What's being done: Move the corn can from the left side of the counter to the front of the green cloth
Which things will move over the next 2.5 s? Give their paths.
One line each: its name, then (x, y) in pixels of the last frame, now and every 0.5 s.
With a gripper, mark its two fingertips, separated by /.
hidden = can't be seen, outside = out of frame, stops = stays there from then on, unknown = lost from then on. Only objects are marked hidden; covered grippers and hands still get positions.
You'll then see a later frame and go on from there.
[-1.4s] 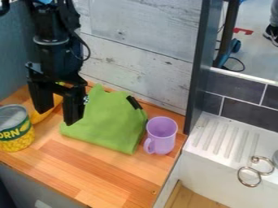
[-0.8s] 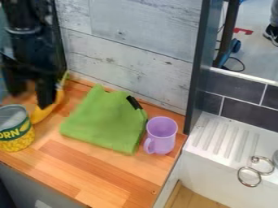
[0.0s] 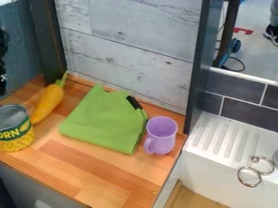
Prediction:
yellow and green corn can: (13, 128) (14, 129) (18, 133) (74, 160) (111, 174) (111, 174)
black robot gripper: outside (0, 107)/(3, 112) (0, 126)/(13, 130) (56, 152)/(70, 157) (90, 160)/(107, 165) (61, 108)/(87, 117)

